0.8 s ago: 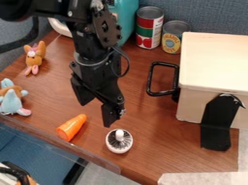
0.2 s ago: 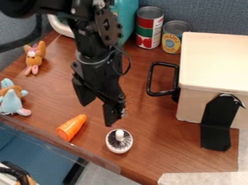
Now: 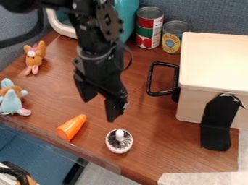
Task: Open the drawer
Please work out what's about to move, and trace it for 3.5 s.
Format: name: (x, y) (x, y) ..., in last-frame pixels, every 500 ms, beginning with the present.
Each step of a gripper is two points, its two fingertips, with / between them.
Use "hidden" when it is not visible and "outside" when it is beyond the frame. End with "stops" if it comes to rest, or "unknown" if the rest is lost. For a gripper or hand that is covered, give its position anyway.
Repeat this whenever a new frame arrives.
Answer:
wooden drawer with red front and black handle: (211, 84) (211, 84) (211, 84) (211, 84) (211, 84) (190, 81) (174, 80) (163, 80)
blue sponge: hidden hidden hidden hidden hidden hidden (176, 75) (164, 74)
black robot gripper: (86, 101)/(110, 122) (97, 85)/(123, 99) (109, 76)/(136, 86) (122, 80)/(149, 86) (135, 83)/(162, 87) (122, 82)/(136, 84) (106, 77)/(117, 79) (86, 67)/(107, 70)

